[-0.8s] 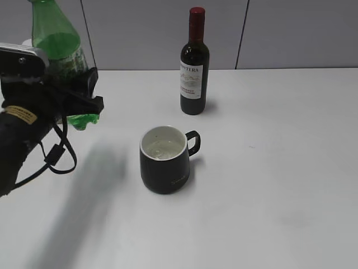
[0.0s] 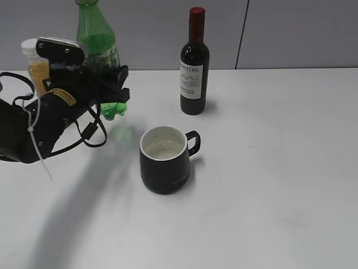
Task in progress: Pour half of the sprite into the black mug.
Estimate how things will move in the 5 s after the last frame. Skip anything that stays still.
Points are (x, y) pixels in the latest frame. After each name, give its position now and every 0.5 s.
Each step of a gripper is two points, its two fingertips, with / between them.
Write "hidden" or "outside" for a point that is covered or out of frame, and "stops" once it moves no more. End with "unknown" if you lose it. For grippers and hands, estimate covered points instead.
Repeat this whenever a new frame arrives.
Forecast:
green Sprite bottle: (101, 60) (109, 79) (110, 82) stops
robot's left gripper: (106, 68)/(126, 73) (112, 83)/(130, 89) (112, 87)/(131, 92) (107, 89)/(133, 96) (97, 96)/(124, 104) (78, 100)/(108, 109) (35, 106)/(67, 116) outside outside outside outside

